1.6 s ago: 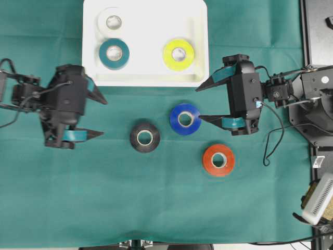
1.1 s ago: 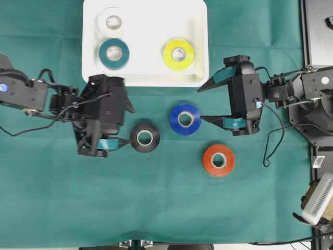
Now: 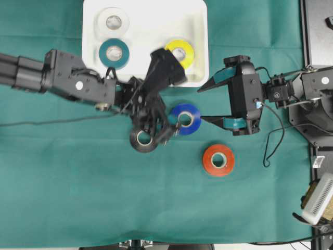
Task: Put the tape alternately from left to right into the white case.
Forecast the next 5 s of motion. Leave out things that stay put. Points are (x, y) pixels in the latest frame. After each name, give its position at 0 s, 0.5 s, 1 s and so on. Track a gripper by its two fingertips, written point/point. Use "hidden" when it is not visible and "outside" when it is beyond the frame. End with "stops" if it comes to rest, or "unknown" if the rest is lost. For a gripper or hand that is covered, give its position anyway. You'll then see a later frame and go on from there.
blue tape roll: (185, 119) (185, 119) (185, 119) (185, 120) (185, 120) (181, 122) (177, 122) (170, 111) (159, 84) (155, 52) (151, 29)
robot's left gripper: (167, 112)/(179, 130) (169, 108)/(184, 123) (170, 108)/(186, 123) (177, 113)/(179, 114) (177, 112)/(179, 114) (173, 115)/(175, 116) (169, 112)/(171, 114) (165, 104)/(167, 106) (152, 75)/(153, 77) (147, 42)/(149, 43) (143, 18)/(145, 20)

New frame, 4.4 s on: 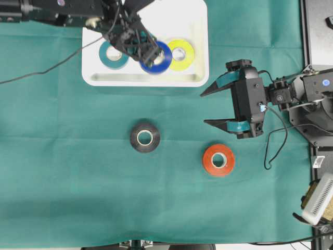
blue tape roll: (156, 57) (151, 28) (147, 34) (143, 39) stops
robot's left gripper: (147, 47)/(149, 49) (143, 19)/(145, 20) (143, 19)/(145, 20) (136, 14)/(151, 27) (136, 13)/(153, 28) (142, 31)/(157, 48) (149, 62)/(161, 82) (146, 89)/(154, 113) (132, 104)/(136, 129) (133, 107)/(133, 133) (133, 107)/(134, 133)

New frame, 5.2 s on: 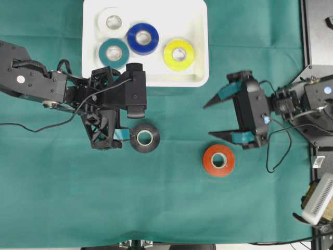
red-orange tape roll: (219, 160) (219, 160) (219, 160) (218, 160) (216, 160) (214, 159) (210, 160) (203, 145) (194, 110) (189, 83) (185, 57)
robot's left gripper: (133, 107)/(134, 133) (135, 107)/(136, 133) (136, 107)/(137, 133) (136, 107)/(137, 133) (136, 109)/(136, 135) (136, 109)/(136, 136) (136, 109)/(136, 136) (136, 112)/(136, 138) (136, 113)/(136, 139) (139, 115)/(138, 141) (139, 116)/(138, 142)
robot's right gripper: (212, 135)/(207, 104) (224, 160)/(215, 130) (223, 159)/(215, 130) (216, 161)/(210, 133) (213, 162)/(207, 134) (211, 153)/(209, 144) (208, 154)/(206, 145) (204, 144)/(202, 134) (193, 103)/(194, 94) (192, 70)/(194, 61) (189, 40)/(192, 31)

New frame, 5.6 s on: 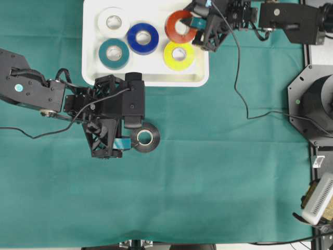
robot's left gripper: (138, 116)/(137, 142) (138, 116)/(137, 142) (138, 116)/(137, 142) (139, 116)/(138, 142) (139, 116)/(138, 142) (139, 116)/(138, 142) (139, 116)/(138, 142) (139, 116)/(138, 142) (138, 118)/(138, 143) (139, 111)/(141, 135) (143, 112)/(146, 135)
robot's right gripper: (183, 19)/(187, 11) (186, 10)/(190, 3) (184, 15)/outside (182, 20)/outside (184, 33)/(196, 6) (186, 62)/(192, 32) (186, 94)/(187, 62) (192, 120)/(188, 88) stops

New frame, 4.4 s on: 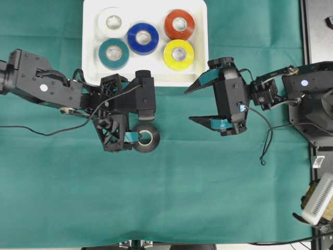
black tape roll: (145, 137) (145, 137) (145, 137) (144, 137) (143, 137) (143, 137) (141, 137) (144, 124) (149, 92) (147, 68) (145, 54)
robot's left gripper: (140, 112)/(141, 136) (142, 111)/(144, 135) (140, 113)/(144, 135) (141, 114)/(145, 135) (142, 124)/(142, 127) (142, 124)/(143, 126) (143, 126)/(143, 129) (145, 115)/(146, 117) (150, 83)/(151, 85) (146, 51)/(147, 53) (145, 43)/(146, 45)

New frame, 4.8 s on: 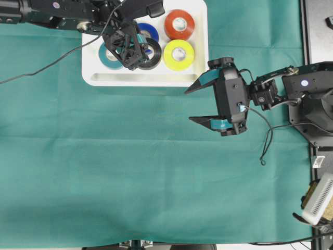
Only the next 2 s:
black tape roll: (145, 54) (145, 54) (145, 57) (146, 59) (146, 60)
robot's left gripper: (145, 43)/(146, 45) (145, 43)/(146, 46) (140, 34)/(151, 56) (144, 48)/(153, 70) (147, 67)/(153, 92)

